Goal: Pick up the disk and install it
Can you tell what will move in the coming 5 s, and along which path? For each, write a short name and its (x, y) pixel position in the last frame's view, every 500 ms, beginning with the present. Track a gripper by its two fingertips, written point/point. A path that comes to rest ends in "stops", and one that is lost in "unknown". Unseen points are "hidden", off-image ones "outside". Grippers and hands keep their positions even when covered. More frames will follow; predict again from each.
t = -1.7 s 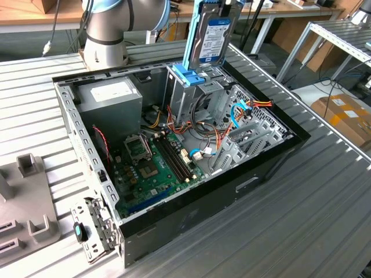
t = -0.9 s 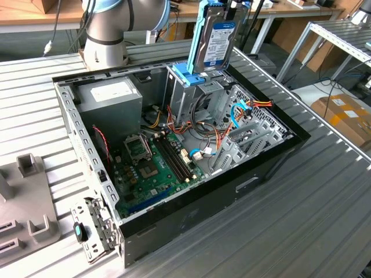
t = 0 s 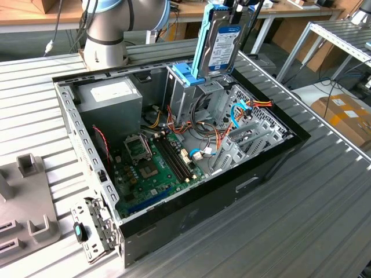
hard disk in blue caddy: (223, 42) (226, 44) (228, 45) (229, 45) (230, 46) (232, 47) (233, 49) (234, 49) (240, 53) (243, 56) (249, 61)
gripper: (226, 16)/(233, 22) (229, 18)/(236, 24) (231, 19)/(238, 25) (232, 19)/(239, 25) (232, 19)/(240, 25) (233, 19)/(240, 26) (236, 22)/(244, 28) (239, 23)/(247, 30) (244, 26)/(253, 33) (249, 30)/(258, 37) (255, 34)/(264, 41)

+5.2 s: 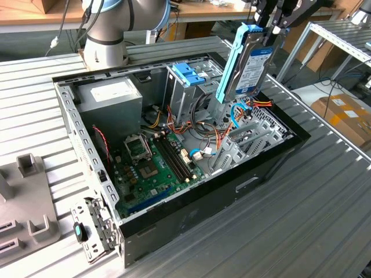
hard disk in blue caddy: (252, 63) (257, 68) (262, 73) (267, 78) (269, 81) (271, 84) (272, 87) (271, 90) (270, 93) stops
gripper: (258, 36)/(267, 43) (264, 40)/(273, 48) (271, 46)/(281, 54) (276, 50)/(287, 58) (281, 54)/(292, 62) (285, 56)/(296, 65) (285, 58)/(296, 66) (282, 63)/(293, 72) (282, 65)/(292, 73) stops

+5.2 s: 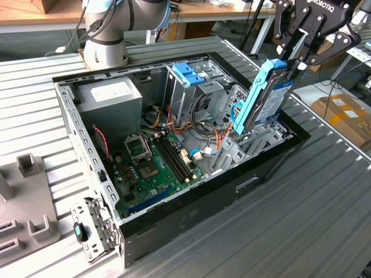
hard disk in blue caddy: (269, 96) (268, 97) (268, 98) (267, 99) (266, 100) (266, 101) (265, 102) (265, 102) (264, 103) (264, 104) (263, 106)
gripper: (280, 68)/(290, 77) (280, 69)/(290, 78) (279, 71)/(290, 79) (278, 71)/(289, 80) (277, 73)/(287, 81) (276, 75)/(286, 84) (276, 75)/(286, 84) (275, 75)/(285, 84) (274, 76)/(285, 84) (274, 77)/(284, 85) (272, 80)/(282, 89)

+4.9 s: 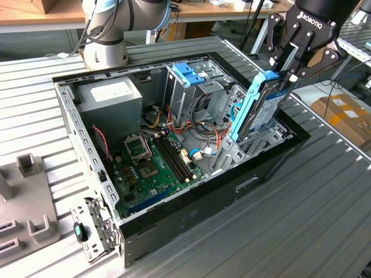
hard disk in blue caddy: (263, 105) (260, 110) (258, 115) (255, 119) (253, 123) (250, 128) (248, 132) (246, 135) (243, 140) (240, 146) (239, 147)
gripper: (272, 80)/(282, 88) (270, 84)/(279, 92) (267, 89)/(276, 97) (263, 96)/(272, 104) (260, 101)/(269, 109) (257, 107)/(265, 115) (254, 112)/(262, 120) (251, 116)/(259, 124) (250, 115)/(260, 126) stops

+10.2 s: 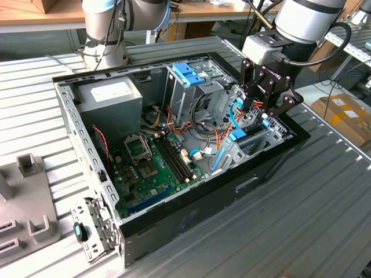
gripper: (246, 109)/(258, 121) (246, 109)/(258, 121) (246, 108)/(258, 120) (246, 107)/(258, 119) (245, 105)/(257, 117) (247, 101)/(259, 113) (248, 101)/(260, 113) (249, 103)/(261, 114) (248, 106)/(260, 118) stops

